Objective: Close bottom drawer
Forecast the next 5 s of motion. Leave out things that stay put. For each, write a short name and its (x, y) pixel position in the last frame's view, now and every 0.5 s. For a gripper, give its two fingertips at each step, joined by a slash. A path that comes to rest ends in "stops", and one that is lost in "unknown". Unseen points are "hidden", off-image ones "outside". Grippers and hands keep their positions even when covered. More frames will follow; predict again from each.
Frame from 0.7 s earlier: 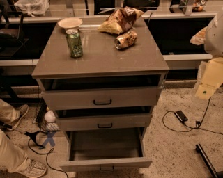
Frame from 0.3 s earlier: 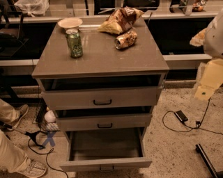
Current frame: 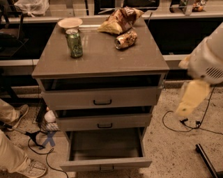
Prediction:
robot gripper with yellow fingers: (180, 116)/(177, 110) (157, 132)/(154, 125) (148, 138)/(145, 132) (144, 143)/(141, 137) (136, 153)/(135, 147) (131, 166)/(131, 160) (129, 170)/(129, 165) (129, 171)/(129, 166) (130, 172)/(130, 168) stops

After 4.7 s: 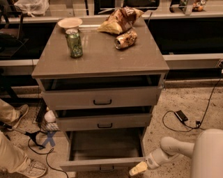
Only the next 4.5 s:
gray drawer with black handle: (106, 150) (106, 150) (106, 150) (106, 146) (106, 143) (106, 140) (105, 134) (105, 132) stops
robot gripper with yellow fingers: (131, 174)/(130, 170) (131, 173)/(130, 169) (130, 172)/(130, 168) (129, 169)/(129, 165) (128, 164)/(128, 160) (127, 158)/(127, 155) (127, 156)/(126, 153) (122, 145)/(122, 143) (122, 143)/(122, 140) (124, 144)/(124, 141)

